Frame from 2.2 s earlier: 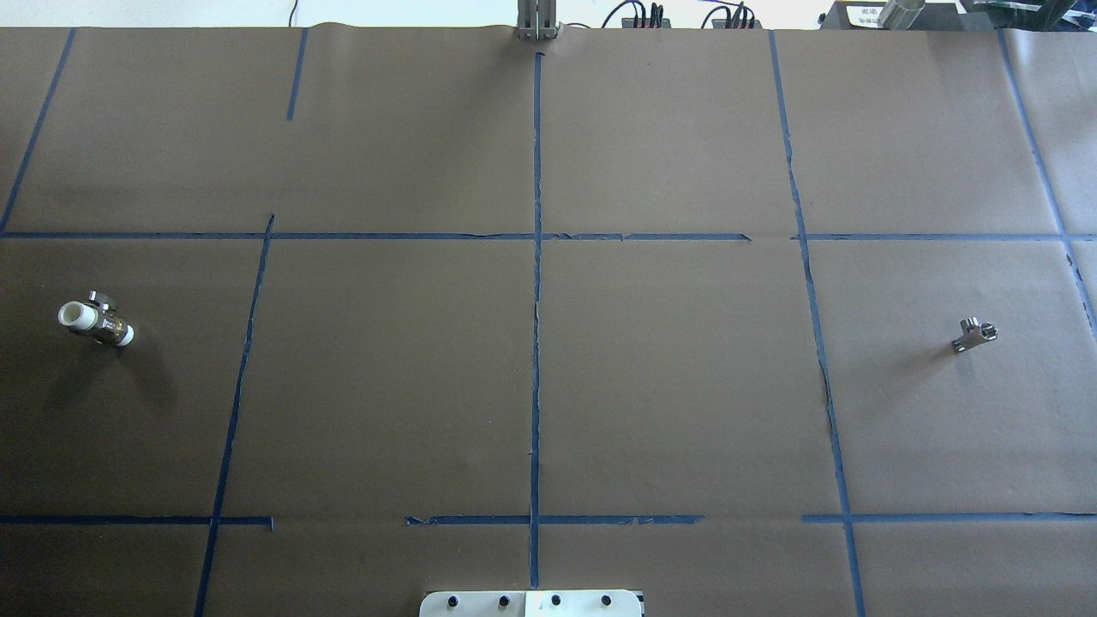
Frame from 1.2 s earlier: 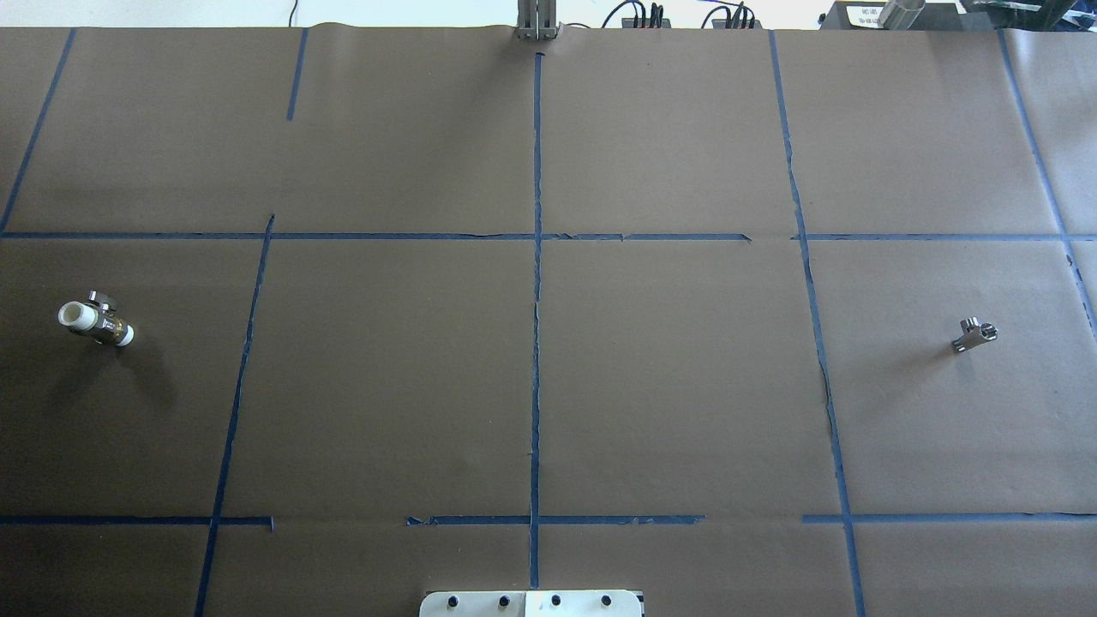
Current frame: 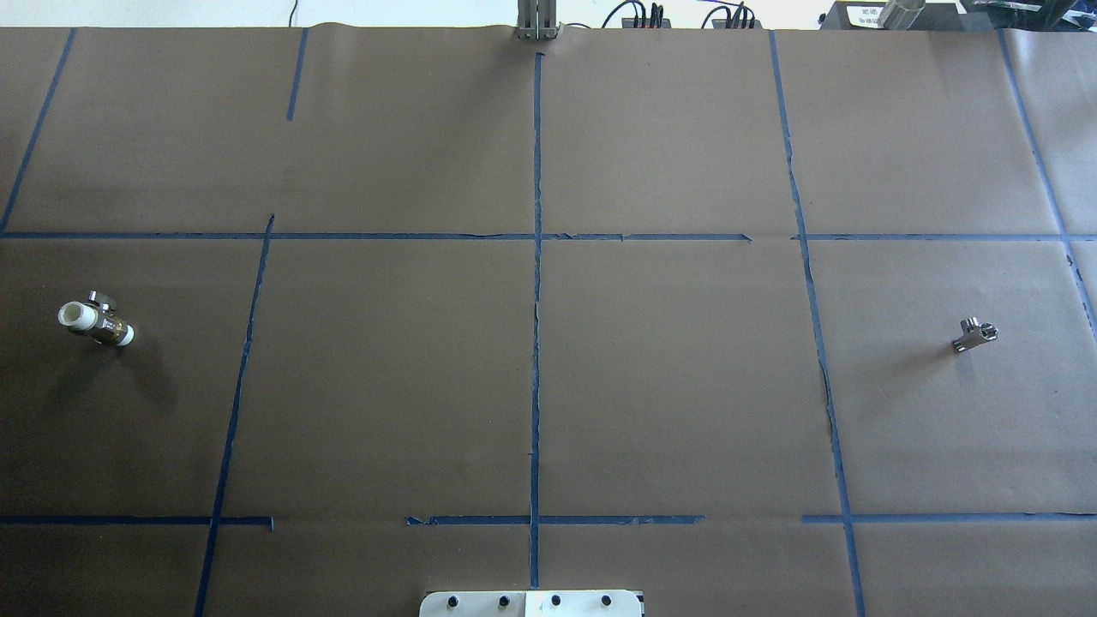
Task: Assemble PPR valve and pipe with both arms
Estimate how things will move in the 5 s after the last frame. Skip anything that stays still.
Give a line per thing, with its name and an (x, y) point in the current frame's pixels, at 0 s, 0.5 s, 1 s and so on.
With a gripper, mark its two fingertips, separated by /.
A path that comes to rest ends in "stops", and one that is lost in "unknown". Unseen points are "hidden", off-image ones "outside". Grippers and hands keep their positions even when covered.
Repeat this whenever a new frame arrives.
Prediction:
white and brass PPR valve: (98, 322) (98, 322) (98, 322) (98, 322) (98, 322) (98, 322) (121, 317) (211, 283) (367, 290) (504, 306) (533, 324)
robot's left gripper: outside (26, 302)/(93, 309) (40, 313)/(106, 319) (46, 311)/(112, 318) (56, 317)/(116, 323) (77, 321)/(110, 325) (88, 320)/(118, 322) (179, 277)/(210, 273) (370, 296)/(401, 287) (497, 308)/(527, 295) (523, 327)/(552, 316)

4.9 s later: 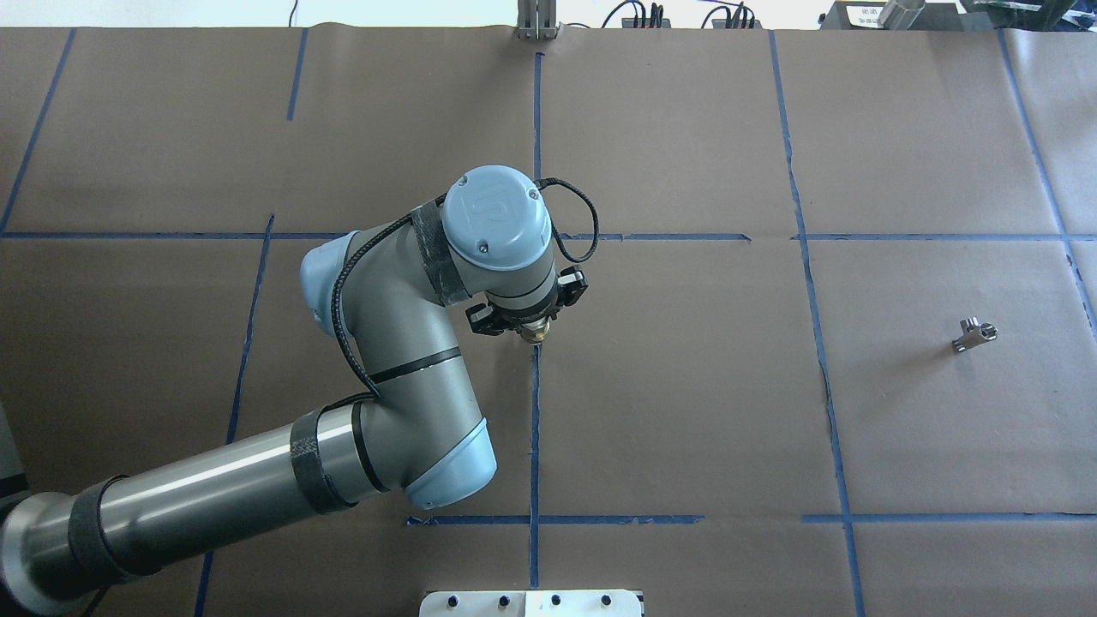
robot's left gripper: (522, 324)/(551, 313) (523, 336)/(553, 324) (512, 339)/(552, 323) (484, 340)/(549, 317) (379, 324)/(451, 317) (163, 261)/(231, 279) outside outside outside stops
robot's right gripper: outside outside outside outside outside outside outside (1077, 261)/outside (1000, 298)/(1064, 300) (977, 320)/(1041, 328) (959, 334)/(1021, 339)

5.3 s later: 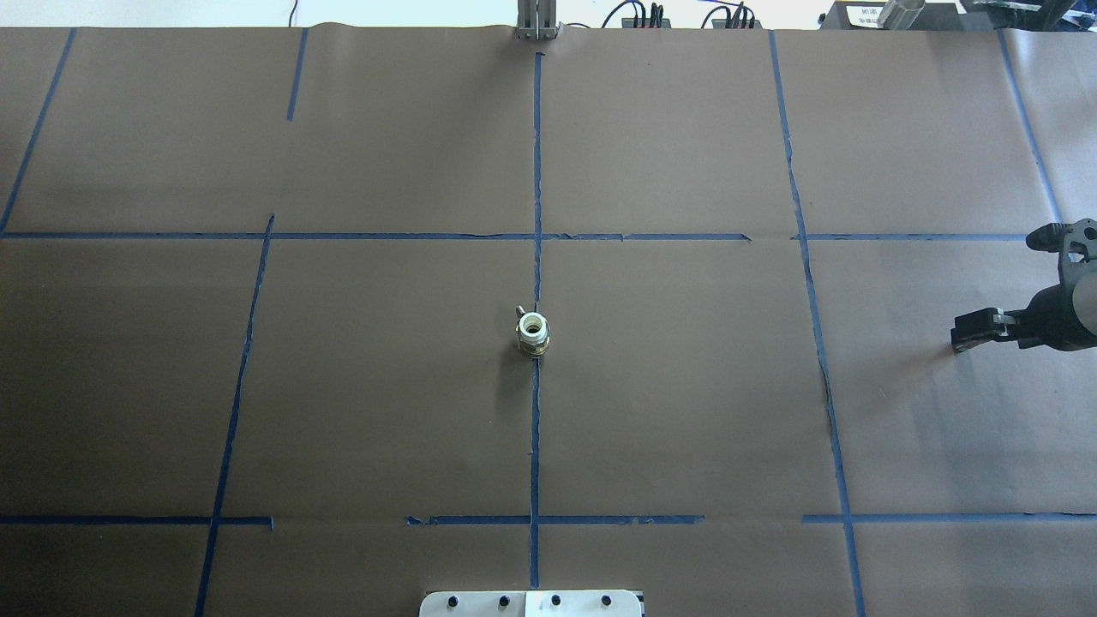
small metal pipe fitting: (974, 334) (974, 334) (974, 334) (974, 334) (973, 334) (965, 330) (895, 282) (778, 286) (658, 322) hidden hidden
robot's right gripper: (957, 335)/(1019, 338) (959, 332)/(1021, 335) (959, 332)/(1015, 334) (959, 332)/(1010, 334) (964, 332)/(1003, 334) (962, 329)/(981, 330) (890, 276)/(911, 279) (769, 274)/(791, 282) (635, 324)/(656, 336) (559, 327)/(578, 341) (523, 312)/(541, 326)

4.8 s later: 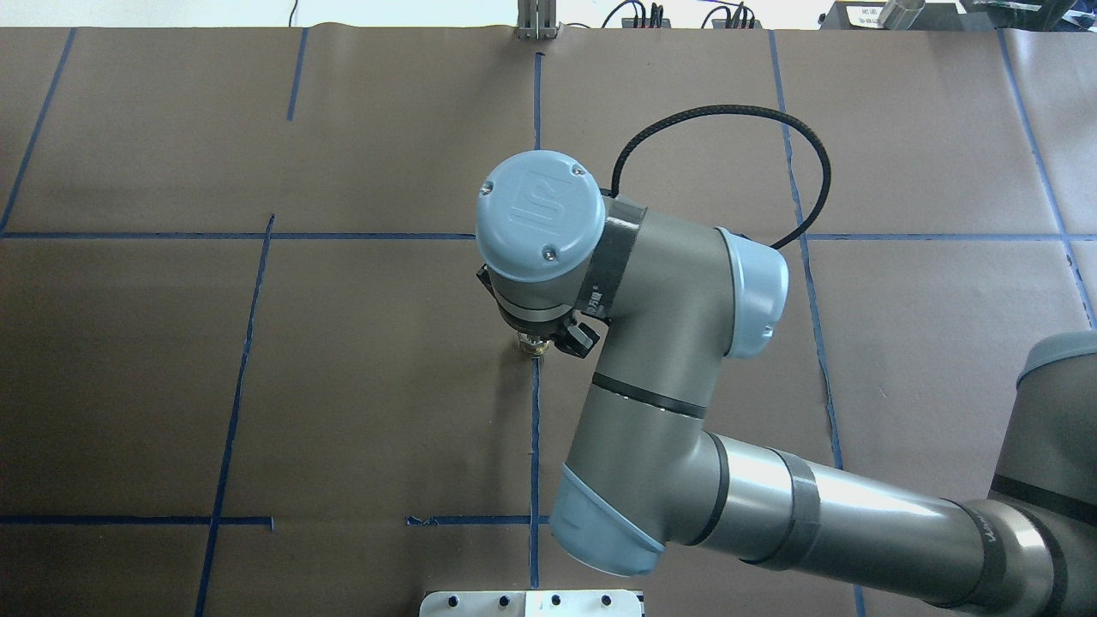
robot's right gripper: (530, 319)/(549, 333) (530, 306)/(548, 319) (532, 301)/(550, 314) (520, 299)/(538, 312) (521, 305)/(539, 317) (521, 310)/(538, 323) (522, 308)/(540, 320) (526, 305)/(544, 317) (525, 317)/(542, 329) stops

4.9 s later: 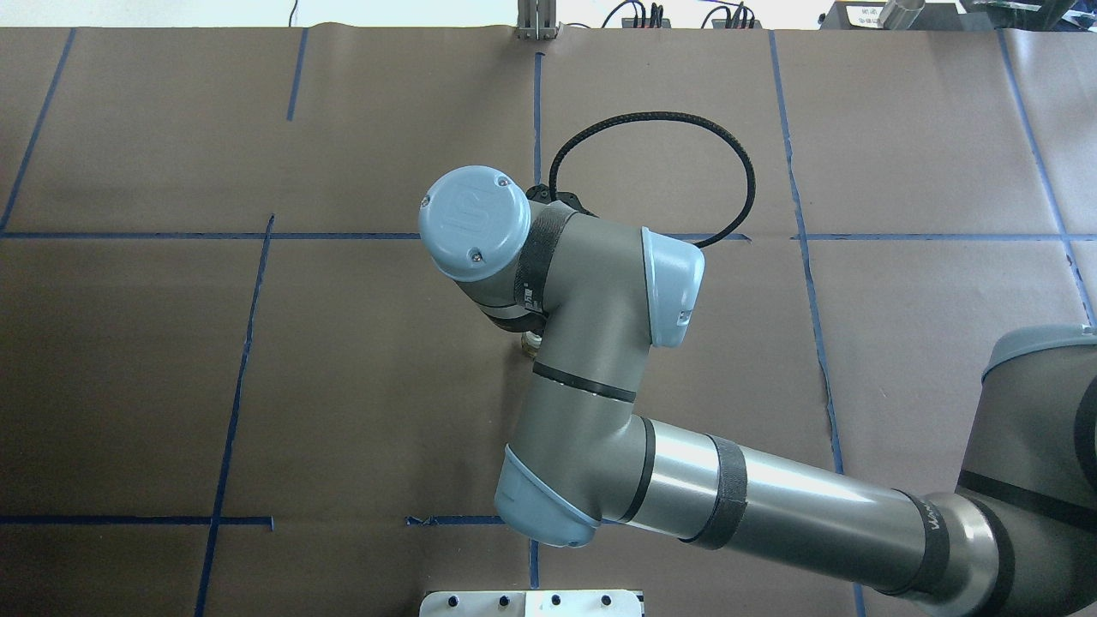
robot's right gripper: (529, 319)/(547, 331) (519, 313)/(556, 336) (507, 297)/(568, 333) (568, 245)/(636, 267) (721, 184)/(794, 186) (931, 181)/(1002, 167) outside outside outside outside outside

